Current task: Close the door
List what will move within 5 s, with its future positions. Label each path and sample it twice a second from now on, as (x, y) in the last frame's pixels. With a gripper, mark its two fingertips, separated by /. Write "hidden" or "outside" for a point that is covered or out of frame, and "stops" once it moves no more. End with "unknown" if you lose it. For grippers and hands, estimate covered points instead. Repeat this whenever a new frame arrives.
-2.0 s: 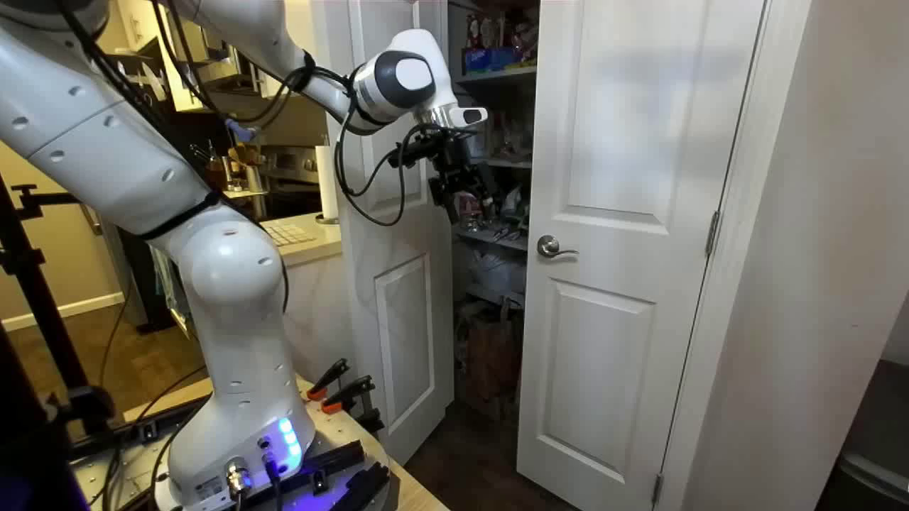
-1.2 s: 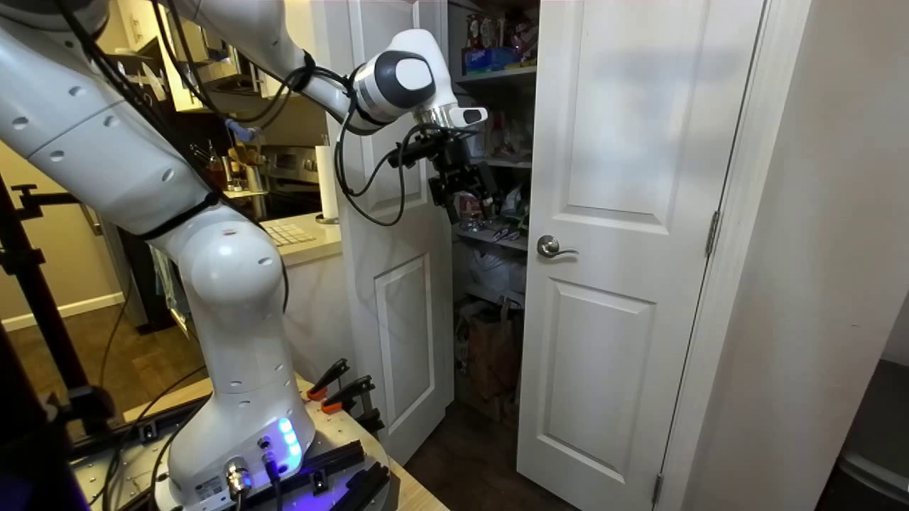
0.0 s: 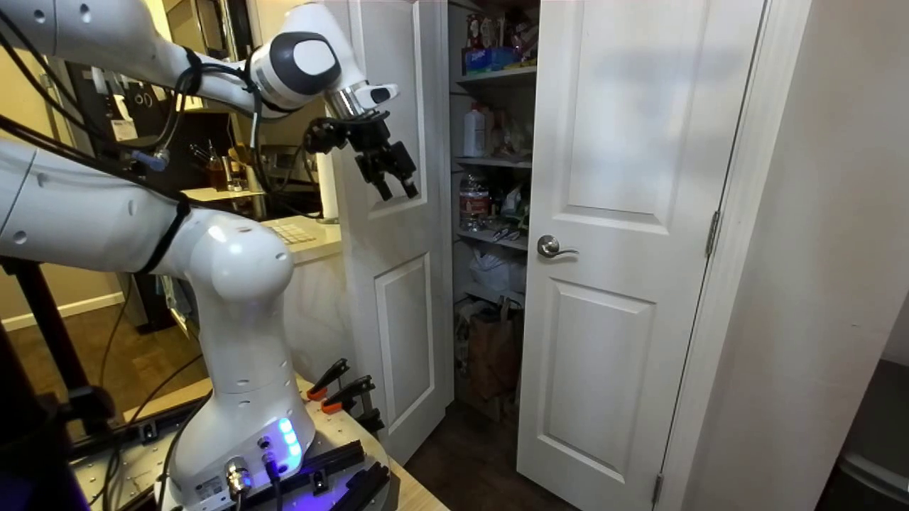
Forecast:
gripper: (413, 197)/(390, 199) (371, 182)/(345, 183) (358, 180)/(332, 180) (357, 179)/(330, 179) (343, 180)/(316, 181) (340, 174)/(311, 178) (343, 169)/(314, 173) (348, 161)/(320, 166) (346, 149)/(321, 152) (362, 145)/(340, 151) (376, 136)/(357, 146)

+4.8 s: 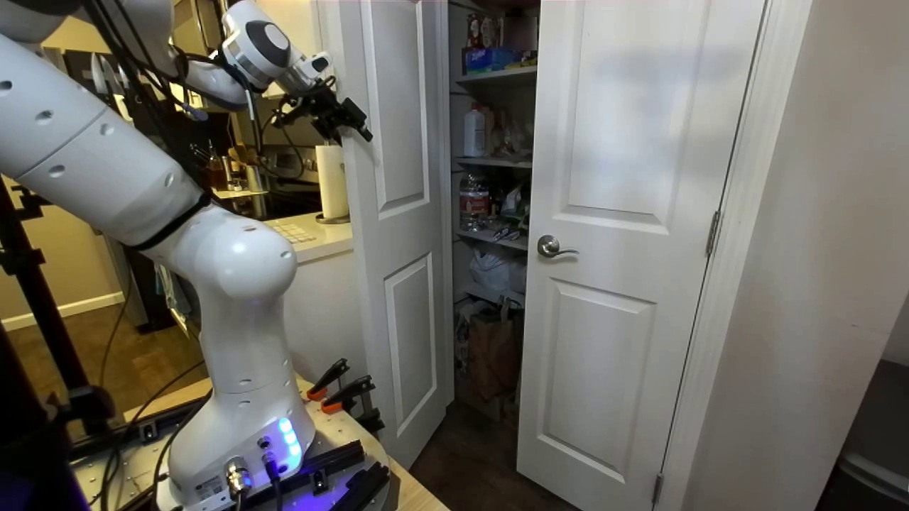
white panelled pantry door: (399, 216) (410, 221) (414, 223) (415, 223) (415, 223) (415, 223) (419, 225) (428, 229) (439, 233) stops
gripper: (370, 140)/(350, 148) (381, 129)/(364, 142) (384, 132)/(370, 147) (357, 129)/(342, 142) (337, 128)/(319, 139) (346, 122)/(328, 136) (378, 118)/(361, 135) (406, 114)/(390, 132) (422, 115)/(405, 133) (428, 111)/(413, 130) (437, 117)/(421, 135)

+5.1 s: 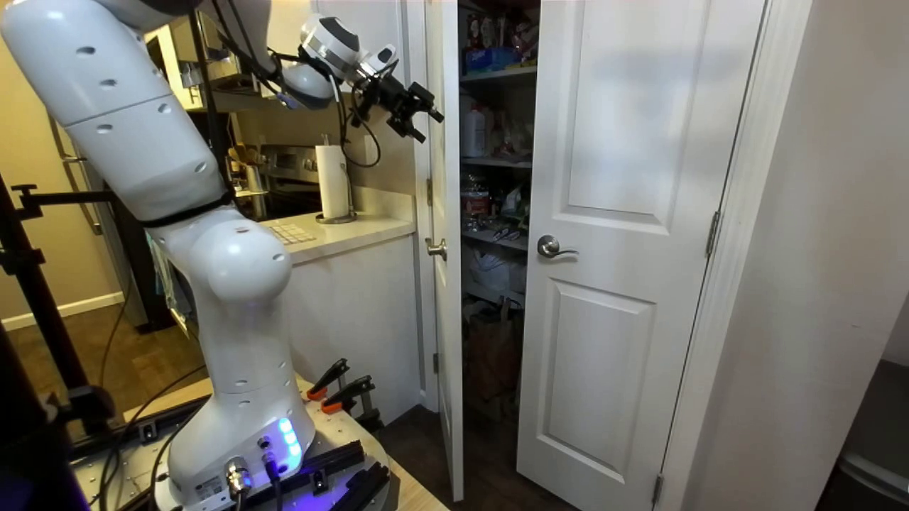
white panelled pantry door: (446, 234) (454, 233) (458, 233) (460, 232) (463, 230) (463, 230) (468, 227) (473, 225) (478, 224) stops
gripper: (442, 121)/(426, 139) (466, 139)/(448, 156) (479, 143)/(462, 159) (481, 125)/(468, 141) (481, 125)/(469, 141) (480, 127)/(466, 143) (503, 135)/(487, 155) (523, 130)/(507, 152) (527, 129)/(510, 150) stops

